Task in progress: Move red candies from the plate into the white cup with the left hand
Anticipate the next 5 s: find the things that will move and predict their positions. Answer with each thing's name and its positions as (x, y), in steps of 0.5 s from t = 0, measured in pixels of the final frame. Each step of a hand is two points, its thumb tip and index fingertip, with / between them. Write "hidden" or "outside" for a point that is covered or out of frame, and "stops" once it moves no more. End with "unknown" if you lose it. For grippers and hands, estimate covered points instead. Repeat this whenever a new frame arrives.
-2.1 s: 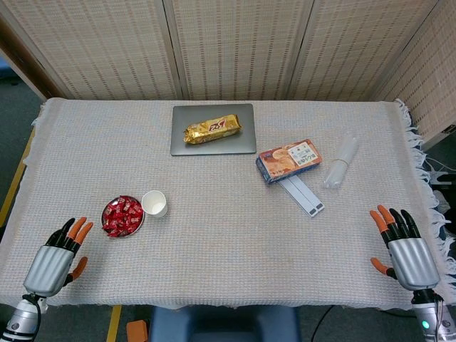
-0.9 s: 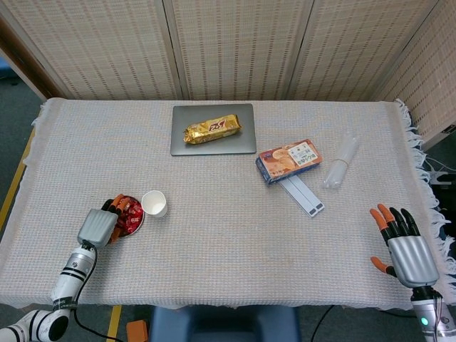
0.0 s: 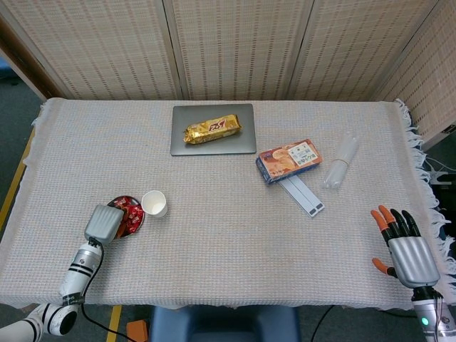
red wrapped candy: (124, 215) (123, 214) (125, 209) (155, 196) (159, 204) stops
red wrapped candy: hidden hidden hidden (109, 212) (109, 212) hidden (115, 214) (116, 214) (117, 214) (118, 212) (129, 205)
left robot hand: (125, 224)/(125, 212) (123, 221)/(124, 210) (128, 214)/(129, 203) (158, 196)/(161, 185) (157, 203)/(162, 188) (142, 211)/(152, 185) (120, 224)/(131, 196) (116, 225)/(121, 207) (116, 223)/(119, 211) (117, 220)/(119, 208) (127, 209)/(129, 199)

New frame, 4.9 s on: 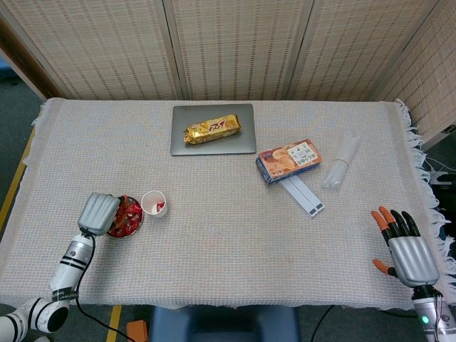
red wrapped candy: (122, 206) (160, 200) (157, 202) (157, 204) stops
left robot hand: (120, 212)/(122, 202) (155, 201)/(160, 188) (154, 203)/(157, 190) (156, 208)/(160, 194) (157, 207)/(160, 192) (155, 206)/(167, 184) (148, 212)/(159, 187) (119, 234)/(129, 206) (117, 235)/(125, 212) (118, 230)/(123, 214) (117, 229)/(120, 216)

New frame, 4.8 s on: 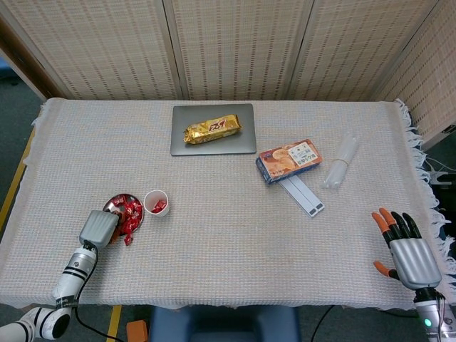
red wrapped candy: (119, 223) (117, 223) (117, 218) (146, 205) (163, 198) (162, 198) (161, 198) (157, 201) (152, 204) stops
left robot hand: (118, 229)/(121, 216) (115, 229)/(119, 216) (115, 223)/(118, 211) (144, 208)/(148, 196) (161, 199)/(167, 187) (159, 200)/(165, 188) (159, 200)/(165, 188) (159, 200)/(168, 185) (151, 203)/(162, 182) (113, 236)/(120, 215) (101, 243)/(105, 227)

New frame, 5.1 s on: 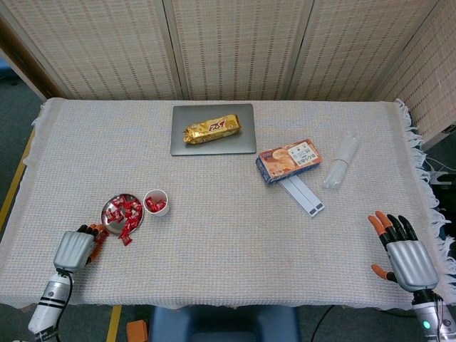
red wrapped candy: (102, 237) (100, 237) (101, 237) (106, 233) (132, 214) (151, 202) (158, 199) stops
left robot hand: (100, 243)/(103, 228) (100, 242)/(103, 229) (102, 241)/(104, 229) (108, 236)/(108, 225) (133, 216)/(133, 205) (148, 206)/(151, 193) (146, 213)/(151, 197) (133, 235)/(140, 218) (126, 251)/(133, 233) (125, 246)/(132, 229) (123, 243)/(129, 228)

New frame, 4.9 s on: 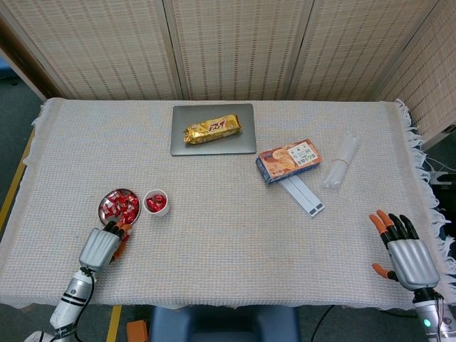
red wrapped candy: (124, 237) (123, 235) (121, 235) (142, 209) (153, 198) (156, 200) stops
red wrapped candy: (128, 218) (130, 220) (130, 220) hidden hidden hidden (130, 220) (130, 220) (130, 220) (131, 223) (135, 230)
left robot hand: (124, 243)/(130, 227) (120, 245)/(125, 229) (121, 240)/(124, 228) (143, 213)/(145, 202) (155, 201)/(158, 190) (159, 204)/(166, 188) (138, 203)/(145, 182) (123, 209)/(129, 188) (120, 219)/(126, 200) (120, 224)/(124, 208) (121, 222)/(120, 209)

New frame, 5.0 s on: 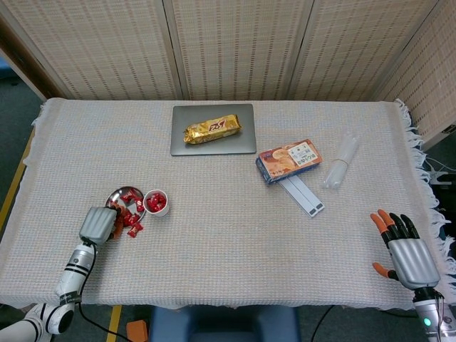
red wrapped candy: (118, 213) (116, 210) (126, 203) (148, 194) (153, 193) stops
red wrapped candy: (135, 230) (135, 230) (135, 229) (135, 229) (135, 229) (135, 229) (135, 229) (135, 229) (134, 229) (133, 226) (138, 209)
left robot hand: (121, 222)/(120, 209) (118, 217)/(119, 205) (129, 207)/(130, 196) (150, 201)/(153, 190) (157, 205)/(164, 192) (145, 216)/(152, 199) (133, 235)/(140, 218) (129, 240)/(135, 224) (130, 237)/(135, 222) (131, 230)/(134, 218) (138, 212)/(140, 202)

